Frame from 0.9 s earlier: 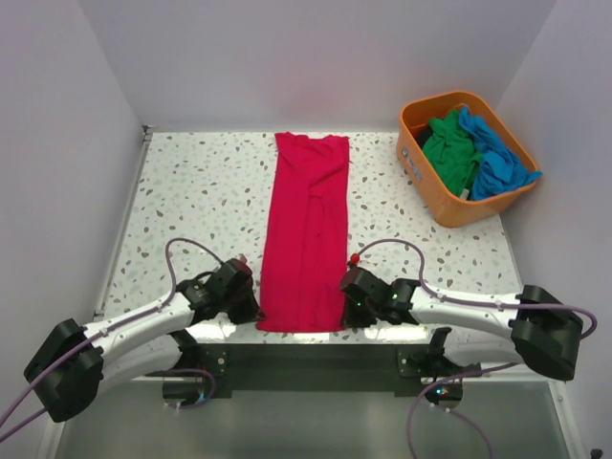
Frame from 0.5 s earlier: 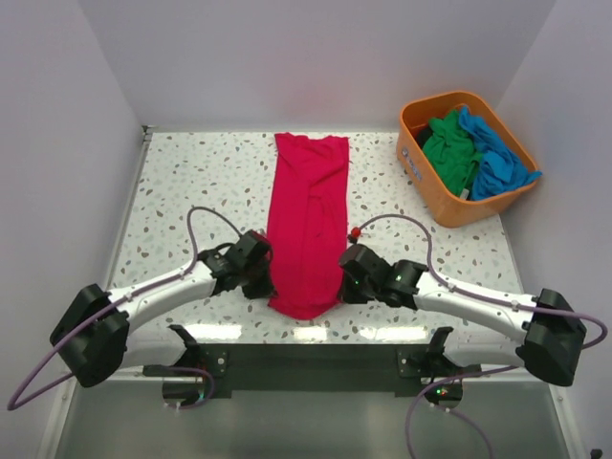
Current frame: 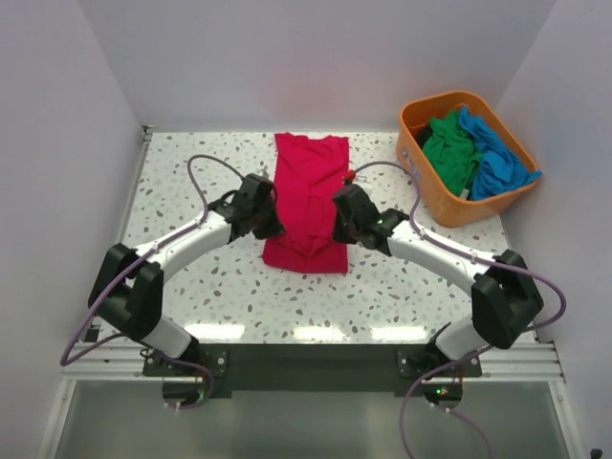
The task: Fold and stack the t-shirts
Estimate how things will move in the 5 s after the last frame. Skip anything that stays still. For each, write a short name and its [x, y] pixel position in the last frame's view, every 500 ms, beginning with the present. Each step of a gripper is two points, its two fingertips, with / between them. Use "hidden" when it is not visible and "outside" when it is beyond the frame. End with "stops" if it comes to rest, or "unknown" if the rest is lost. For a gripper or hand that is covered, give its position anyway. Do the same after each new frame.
red t-shirt: [308, 205] [309, 196] [309, 193] [309, 192] [309, 192] [309, 192] [309, 192] [309, 192] [309, 199] [309, 231] [308, 216]
robot's left gripper: [284, 231]/[284, 231] [285, 200]/[285, 200] [284, 189]/[284, 188] [259, 195]/[285, 185] [229, 238]/[258, 227] [229, 259]/[257, 247] [248, 246]/[273, 235] [269, 238]/[272, 237] [270, 240]/[270, 240] [270, 279]/[270, 279] [267, 233]/[267, 233]
robot's right gripper: [335, 233]/[335, 233] [337, 203]/[337, 203] [343, 193]/[343, 193] [323, 194]/[352, 196] [287, 216]/[315, 212] [292, 182]/[320, 181] [327, 185]/[358, 184] [338, 241]/[361, 244] [339, 251]/[340, 252] [359, 279]/[359, 279] [353, 228]/[353, 228]

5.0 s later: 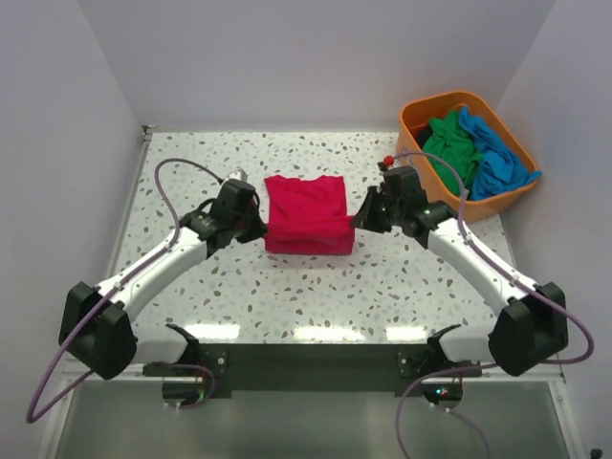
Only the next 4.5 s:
red t-shirt: [308, 215] [305, 205] [307, 199] [307, 199] [307, 199] [274, 186] [205, 167] [191, 165] stops
robot's left gripper: [266, 230]/[266, 230] [265, 181]/[265, 181] [259, 172]/[285, 163] [256, 191]/[282, 183] [272, 193]/[281, 192] [248, 179]/[248, 179] [174, 166]/[174, 166] [134, 156]/[163, 152] [197, 169]/[230, 160] [202, 259]/[234, 248]
robot's right gripper: [353, 223]/[353, 223] [347, 182]/[348, 182] [335, 165]/[352, 174] [341, 182]/[368, 187] [364, 230]/[393, 232] [377, 235]/[409, 236] [380, 239]/[412, 240] [381, 235]/[414, 238] [388, 231]/[421, 235] [394, 244]/[427, 249]

